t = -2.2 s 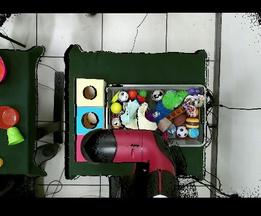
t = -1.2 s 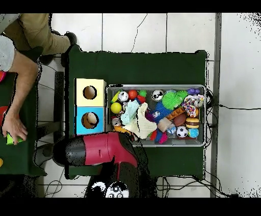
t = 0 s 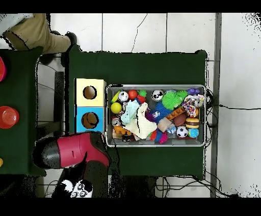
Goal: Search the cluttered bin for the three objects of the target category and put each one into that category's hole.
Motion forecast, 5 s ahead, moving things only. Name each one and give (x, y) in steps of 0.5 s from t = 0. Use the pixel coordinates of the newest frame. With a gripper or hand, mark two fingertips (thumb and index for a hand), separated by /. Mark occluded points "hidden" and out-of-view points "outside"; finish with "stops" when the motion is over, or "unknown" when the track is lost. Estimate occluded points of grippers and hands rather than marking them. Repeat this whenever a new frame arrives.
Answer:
small toy with white loop: hidden hidden hidden hidden (94, 146) (91, 148) (88, 149) (88, 149) (89, 147) (89, 146) (87, 147)
gripper: (95, 143)/(95, 143) (88, 142)/(88, 142) (84, 141)/(84, 141) (92, 144)/(92, 144) (99, 143)/(99, 143) (95, 144)/(96, 144) (91, 146)/(91, 146) (92, 146)/(92, 146) (93, 144)/(93, 144) (93, 142)/(93, 142) (90, 143)/(90, 143)

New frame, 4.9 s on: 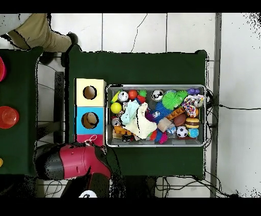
small toy with white loop: (87, 147) (88, 151) (87, 156) (88, 159) (88, 159) (87, 160) (86, 163) (86, 162) (87, 162) (88, 160) (89, 159)
small red bowl: (8, 117) (8, 117) (8, 117) (8, 117) (8, 117) (8, 117) (8, 117) (9, 116) (10, 108) (1, 93) (0, 86)
pink bowl: (1, 69) (1, 69) (1, 69) hidden hidden hidden hidden hidden (1, 131) stops
large orange-red bowl: hidden hidden hidden hidden hidden hidden hidden (1, 90) (3, 84) (1, 71) (0, 68)
human hand: outside outside outside outside outside outside (0, 106)/(1, 112) (2, 107)/(6, 112) (4, 99)/(11, 104) (0, 85)/(2, 92) (0, 83)/(0, 88)
gripper: (90, 143)/(90, 143) (89, 146)/(89, 146) (89, 153)/(90, 153) (90, 155)/(90, 155) (90, 157)/(90, 157) (90, 159)/(90, 159) (87, 161)/(87, 161) (87, 160)/(87, 160) (87, 159)/(87, 159) (88, 159)/(88, 159) (89, 156)/(89, 156)

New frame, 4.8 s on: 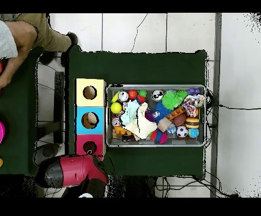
human hand: (0, 83)/(0, 88) outside outside outside outside outside outside outside (0, 64)/(0, 68) outside outside
gripper: (89, 157)/(89, 157) (90, 153)/(90, 153) (92, 147)/(92, 147) (94, 146)/(94, 146) (95, 145)/(95, 145) (95, 145)/(95, 145) (94, 145)/(95, 145) (94, 145)/(94, 145) (92, 145)/(96, 144) (90, 146)/(97, 144) (90, 146)/(97, 144)

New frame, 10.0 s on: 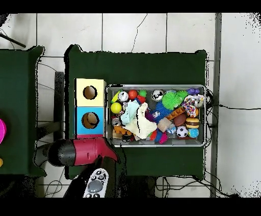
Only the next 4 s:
gripper: (95, 143)/(95, 143) (90, 145)/(96, 144) (90, 145)/(96, 144) (90, 145)/(96, 144) (90, 145)/(96, 144) (94, 144)/(94, 144) (95, 143)/(95, 143) (94, 142)/(94, 142) (98, 135)/(98, 135)

